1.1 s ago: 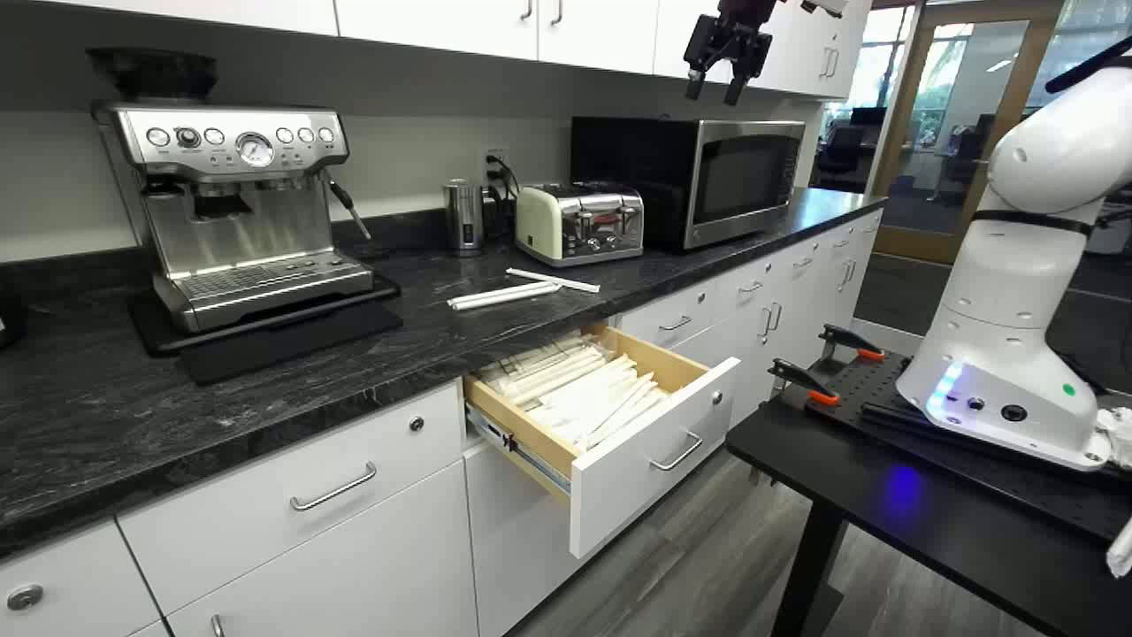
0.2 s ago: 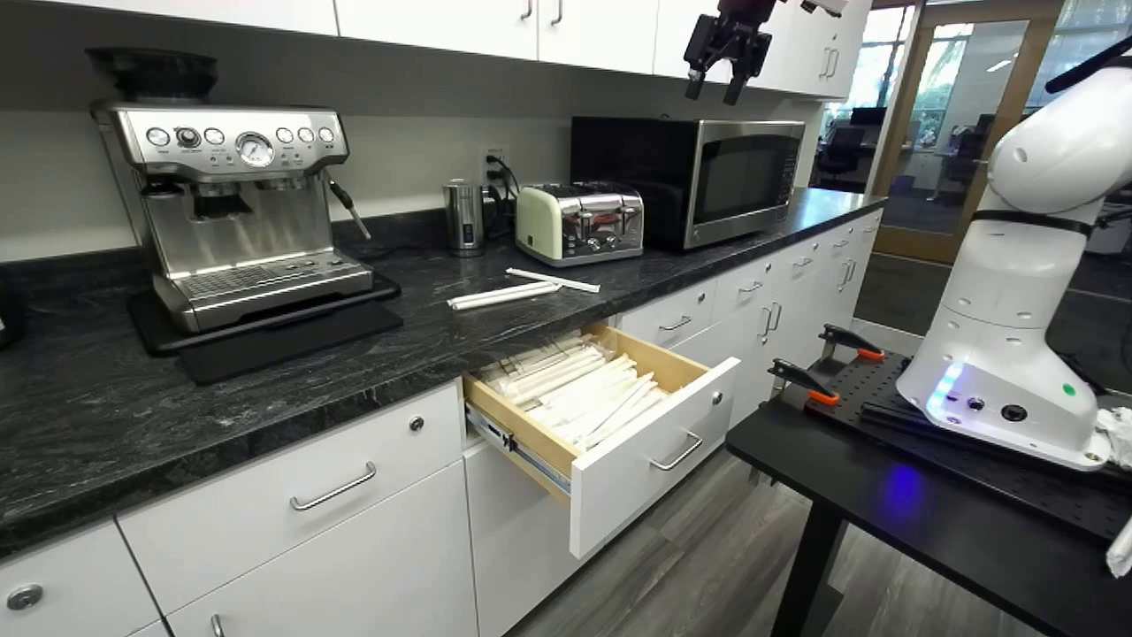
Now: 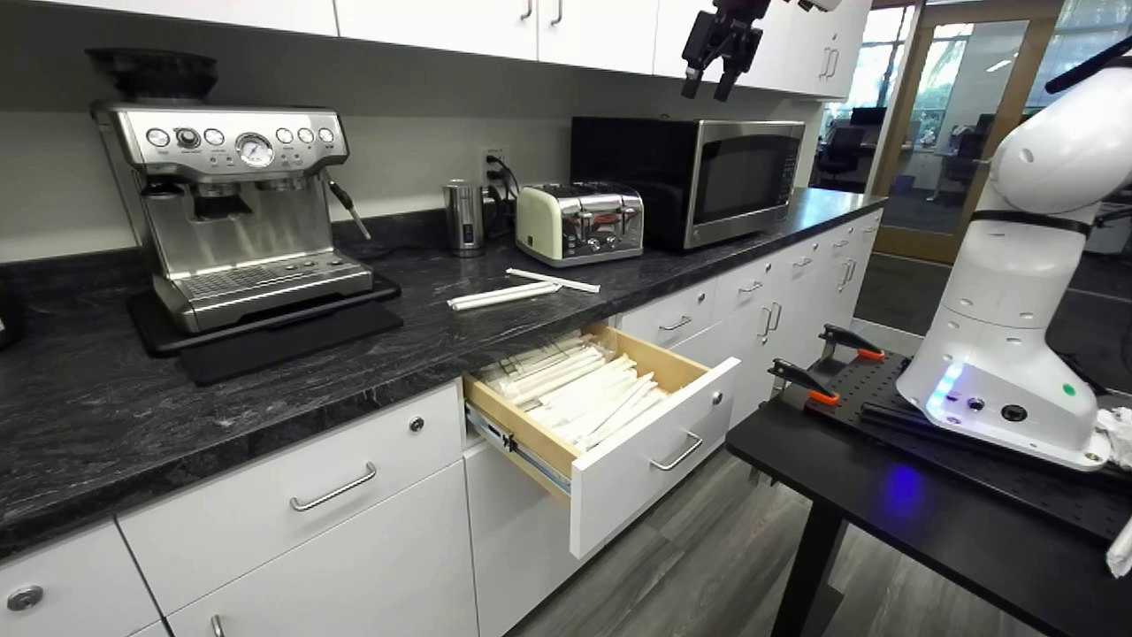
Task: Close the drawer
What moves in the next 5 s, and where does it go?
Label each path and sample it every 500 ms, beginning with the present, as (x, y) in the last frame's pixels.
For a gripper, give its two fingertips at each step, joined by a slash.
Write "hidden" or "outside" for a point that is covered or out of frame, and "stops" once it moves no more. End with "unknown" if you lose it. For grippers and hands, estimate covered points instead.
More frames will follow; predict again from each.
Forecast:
gripper: (716, 99)/(687, 96) (686, 105)/(674, 102) (700, 105)/(685, 107) (721, 159)/(714, 167) (715, 160)/(712, 171) (667, 187)/(686, 206) (642, 231)/(673, 253) (669, 288)/(722, 318) (680, 310)/(741, 341) (666, 371)/(742, 403) (667, 387)/(743, 417)

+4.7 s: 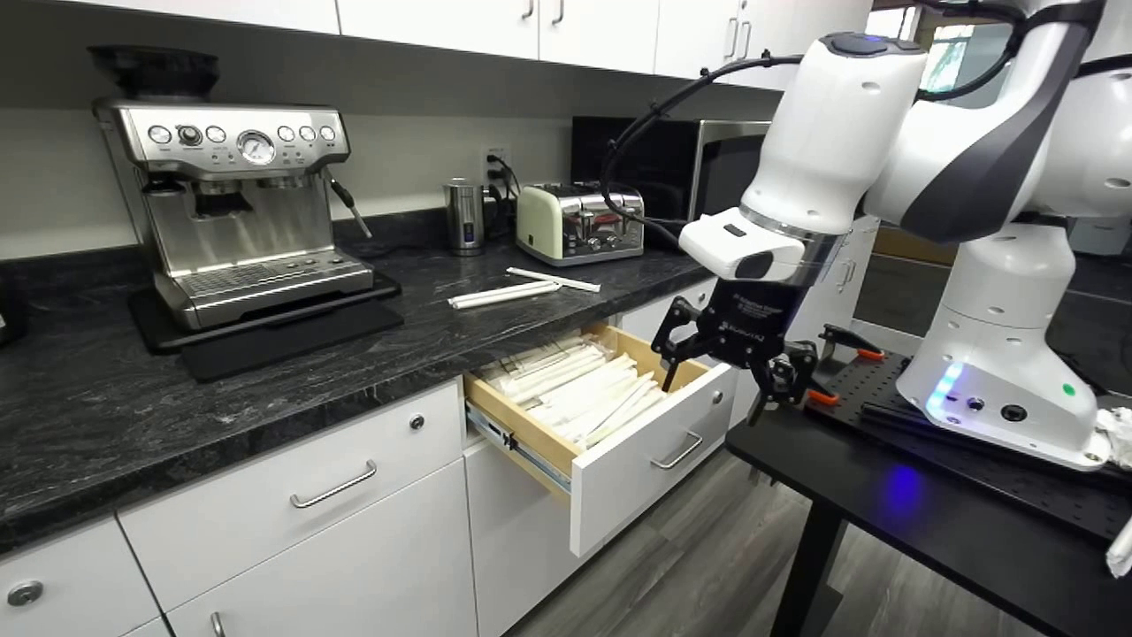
white drawer with wooden sides: (605, 423) (605, 423) (605, 423) (605, 423) (605, 423) (603, 421) (593, 415) (578, 407) (568, 401) (559, 395) (538, 382)
gripper: (667, 387)/(744, 418) (670, 393)/(740, 417) (678, 422)/(702, 427) (681, 468)/(682, 468) (671, 463)/(672, 463) (648, 453)/(649, 453) (624, 428)/(624, 428) (592, 398)/(593, 399) (584, 393)/(584, 394) (568, 385)/(568, 385) (530, 363)/(530, 363)

